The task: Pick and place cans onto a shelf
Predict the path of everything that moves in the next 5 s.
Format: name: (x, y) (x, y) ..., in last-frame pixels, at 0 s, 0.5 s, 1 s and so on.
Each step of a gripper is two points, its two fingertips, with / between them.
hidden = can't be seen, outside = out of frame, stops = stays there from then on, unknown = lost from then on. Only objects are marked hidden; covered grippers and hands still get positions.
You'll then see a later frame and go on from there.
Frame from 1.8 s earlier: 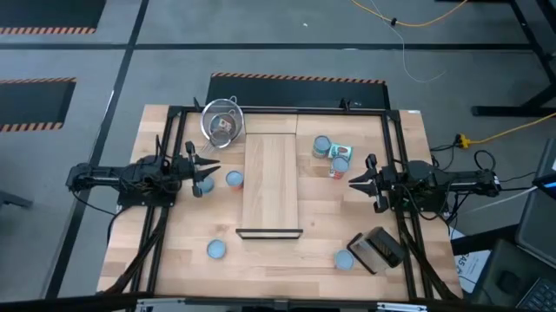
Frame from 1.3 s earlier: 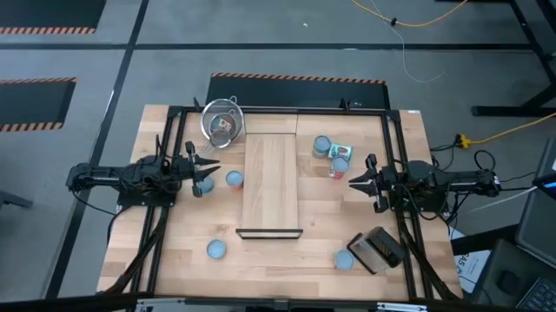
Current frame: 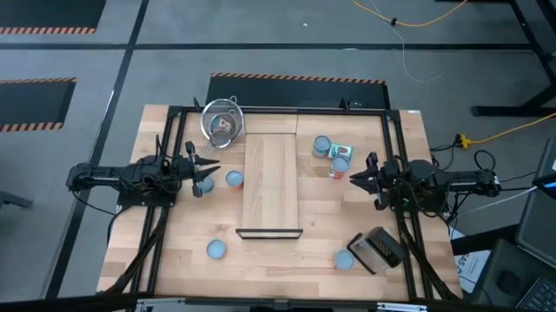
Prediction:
can with green label: (321, 146) (321, 146) (321, 146) (321, 146) (321, 146) (321, 146) (321, 146) (321, 146) (314, 141) (307, 136) (298, 130)
robot's right gripper: (350, 181)/(350, 177) (363, 169)/(361, 159) (348, 146)/(351, 137) (325, 138)/(330, 130) (317, 145)/(322, 138) (316, 151)/(320, 144) (318, 149)/(321, 144) (319, 147)/(319, 147) (319, 147)/(319, 147) (312, 142)/(312, 142) (298, 134)/(298, 134)

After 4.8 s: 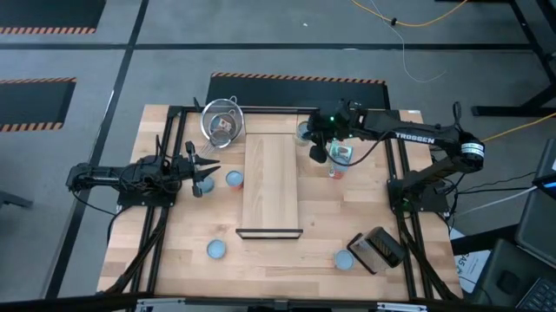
can with green label: (303, 133) (290, 127) (284, 140) stops
robot's right gripper: (303, 137)/(303, 137) (292, 131)/(292, 131) (284, 144)/(284, 143) (282, 147)/(282, 147) (282, 146)/(282, 146) (282, 147)/(282, 145) (282, 148)/(282, 145) (282, 149)/(282, 143) (282, 149)/(282, 143) (284, 148)/(284, 141) (295, 141)/(296, 134)

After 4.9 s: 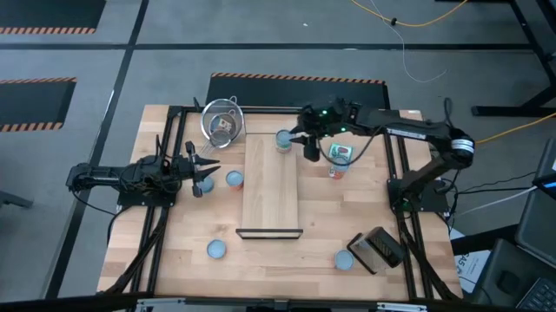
robot's left gripper: (220, 163)/(221, 167) (220, 163)/(221, 167) (220, 163)/(221, 167) (219, 162)/(220, 165) (216, 160)/(216, 163) (225, 165)/(226, 169) (235, 166)/(235, 170) (242, 174)/(242, 178) (230, 183)/(229, 186) stops
robot's right gripper: (290, 141)/(291, 134) (311, 154)/(311, 147) (314, 170)/(314, 163) stops

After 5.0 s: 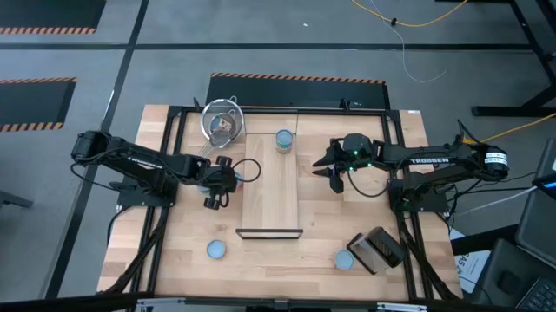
can with orange label: (235, 181) (233, 179) (246, 165) (252, 150) (256, 146) stops
robot's left gripper: (231, 186)/(231, 187) (232, 184)/(232, 184) (246, 171)/(246, 171) (253, 152)/(254, 152) (258, 149)/(258, 150) (260, 145)/(260, 145) (259, 144)/(261, 146) (269, 135)/(270, 137) (266, 126)/(266, 131) (248, 136)/(247, 143) (250, 141)/(248, 147)

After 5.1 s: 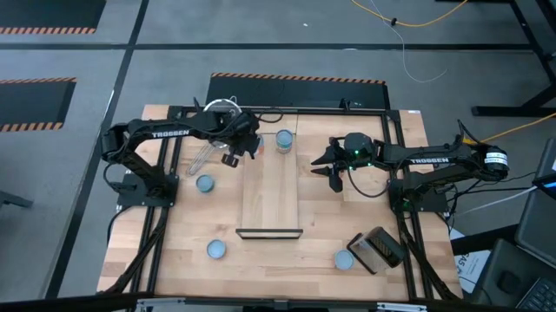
robot's left gripper: (250, 142)/(248, 148) (254, 145)/(251, 150) (256, 146)/(255, 148) (258, 145)/(258, 145) (263, 145)/(263, 145) (260, 146)/(260, 146) (260, 146)/(260, 146) (260, 145)/(261, 147) (263, 141)/(264, 143) (258, 121)/(261, 125) (226, 100)/(230, 104)

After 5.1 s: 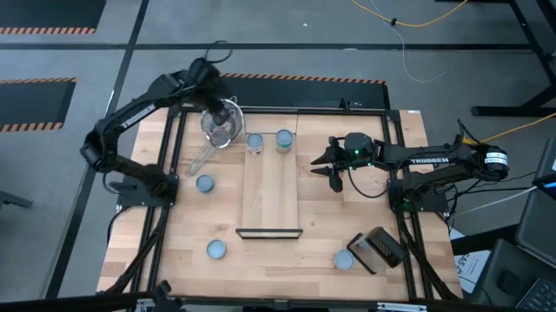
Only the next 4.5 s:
robot's left gripper: (221, 104)/(224, 108) (221, 120)/(224, 123) (218, 120)/(222, 123) (220, 124)/(224, 126) (220, 124)/(224, 126) (222, 125)/(222, 125) (222, 125)/(222, 125) (222, 119)/(222, 119) (223, 115)/(223, 115) (232, 122)/(232, 122)

